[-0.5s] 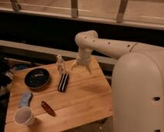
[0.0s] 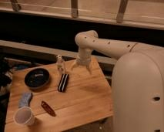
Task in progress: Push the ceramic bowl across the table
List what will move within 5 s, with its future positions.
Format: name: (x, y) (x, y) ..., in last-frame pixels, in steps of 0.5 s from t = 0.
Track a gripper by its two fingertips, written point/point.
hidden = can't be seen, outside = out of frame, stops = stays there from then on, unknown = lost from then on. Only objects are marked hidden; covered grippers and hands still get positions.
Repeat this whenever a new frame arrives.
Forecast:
white robot gripper: (71, 70)/(91, 74) (71, 69)/(89, 73) (71, 69)/(88, 72) (70, 68)/(86, 71) (70, 67)/(85, 70) (70, 67)/(83, 69) (69, 66)/(82, 69) (69, 65)/(81, 68) (69, 65)/(79, 67) (68, 64)/(78, 66) (68, 65)/(76, 66)

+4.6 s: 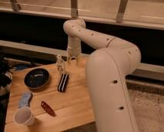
white robot gripper: (68, 64)/(77, 66) (67, 65)/(76, 66) (66, 66)/(75, 67) (65, 67)/(73, 68) (64, 68)/(72, 69) (63, 69)/(71, 69) (62, 71)/(69, 70) (61, 72)/(68, 71) (59, 73)/(67, 72) (58, 74)/(65, 72) (57, 75)/(64, 73)

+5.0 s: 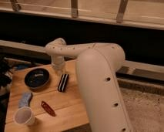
white robot gripper: (57, 75)/(64, 73) (57, 75)/(64, 73) (56, 75)/(63, 73) (56, 75)/(63, 73) (55, 75)/(63, 73) (55, 75)/(62, 73) (55, 75)/(62, 73) (54, 75)/(62, 73) stops

